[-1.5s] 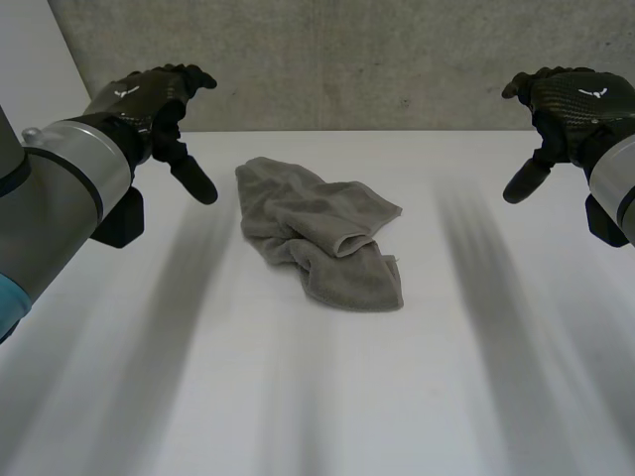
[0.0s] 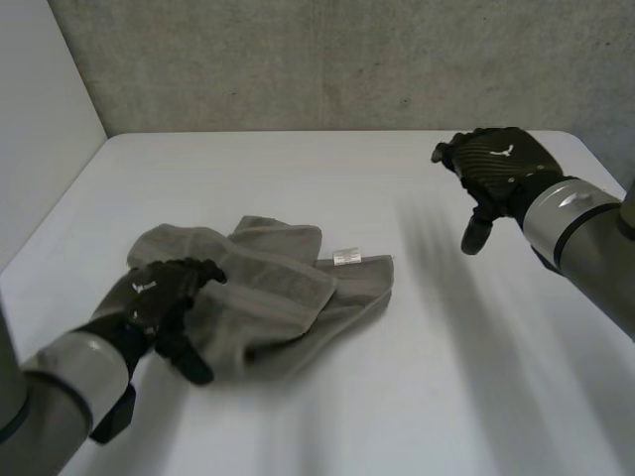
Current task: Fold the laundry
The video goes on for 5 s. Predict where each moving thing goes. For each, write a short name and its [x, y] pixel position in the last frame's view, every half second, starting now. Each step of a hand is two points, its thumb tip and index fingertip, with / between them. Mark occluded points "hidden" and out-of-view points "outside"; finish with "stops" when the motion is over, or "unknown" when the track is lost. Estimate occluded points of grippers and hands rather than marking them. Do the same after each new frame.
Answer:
gray towel: [253, 295] [263, 322] [264, 317] [243, 299] [194, 278] [200, 97] [236, 125] [276, 212] [301, 265] stops
left hand: [203, 378]/[223, 279] [281, 312]/[310, 232] [261, 261]/[280, 218] [163, 222]/[174, 192] [38, 210]/[48, 188] outside outside outside [85, 244]/[98, 227] [88, 250]/[99, 234] [91, 248]/[99, 231]
right hand: [468, 249]/[435, 160] [456, 278]/[415, 190] [449, 301]/[402, 218] [396, 338]/[345, 259] [342, 328]/[317, 290] outside outside outside [436, 352]/[414, 288] [438, 342]/[420, 299] [463, 295]/[448, 278]

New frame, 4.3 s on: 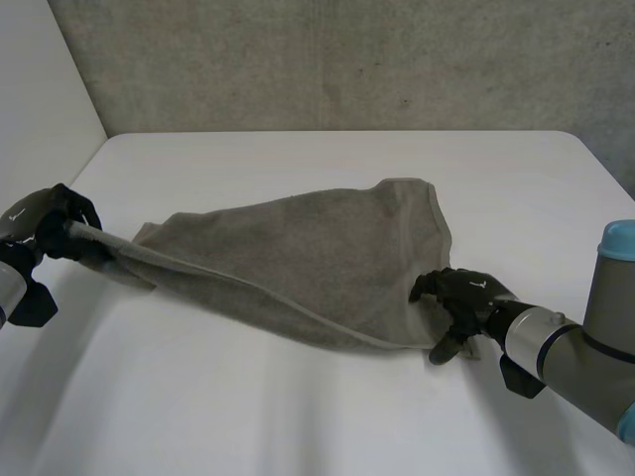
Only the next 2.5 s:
gray towel: [301, 265] [294, 261] [312, 266] [323, 279] [305, 233] [291, 196]
left hand: [88, 249]/[100, 232] [87, 253]/[97, 237] [96, 241]/[103, 222] [121, 239]/[127, 213] [131, 220]/[140, 200] [139, 205]/[150, 189]
right hand: [436, 359]/[413, 299] [443, 315]/[430, 297] [493, 264]/[476, 250] [514, 230]/[490, 214] [469, 225]/[448, 205] [434, 220]/[414, 198]

